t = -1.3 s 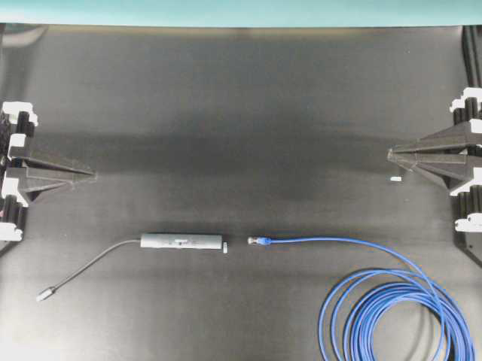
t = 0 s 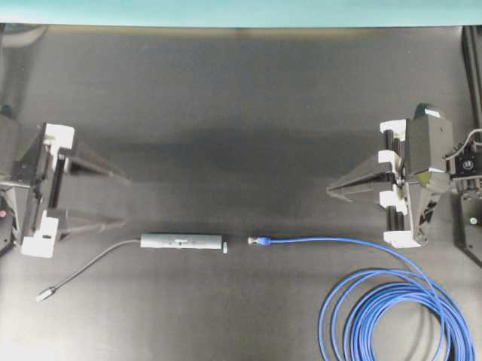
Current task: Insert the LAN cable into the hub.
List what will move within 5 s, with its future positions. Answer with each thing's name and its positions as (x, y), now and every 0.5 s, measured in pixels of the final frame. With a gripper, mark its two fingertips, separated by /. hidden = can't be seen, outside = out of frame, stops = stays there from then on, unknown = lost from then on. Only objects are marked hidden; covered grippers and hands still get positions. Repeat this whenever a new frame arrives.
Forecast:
robot's left gripper: (140, 176)/(132, 218) (167, 194)/(162, 234) (193, 213)/(190, 250) (199, 220)/(196, 255) (198, 235)/(197, 251) (212, 233)/(210, 250) (210, 226)/(208, 245) (214, 226)/(212, 245) (212, 227)/(210, 246) stops
robot's right gripper: (327, 192)/(327, 185) (325, 191)/(325, 184) (324, 192)/(324, 185) (324, 193)/(324, 187) (324, 195)/(324, 188) (303, 225)/(303, 194) (284, 248)/(284, 205) (268, 256)/(268, 215) (263, 264)/(263, 227) (269, 250)/(269, 237) (275, 248)/(275, 235)

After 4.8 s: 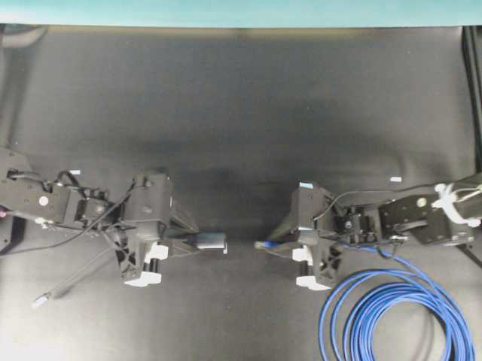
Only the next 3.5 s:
grey USB hub: (181, 241) (182, 238) (184, 230) (188, 232) (189, 232) (189, 233) (193, 235) (200, 235)
robot's left gripper: (208, 229)/(207, 247) (214, 229)/(212, 248) (215, 220)/(214, 239) (219, 222)/(218, 241) (220, 223)/(219, 241) (221, 224)/(220, 243) (226, 226)/(225, 245) (234, 227)/(233, 245)
robot's right gripper: (274, 251)/(274, 239) (261, 233)/(262, 219) (250, 245)/(251, 231) (245, 241)/(246, 227) stops

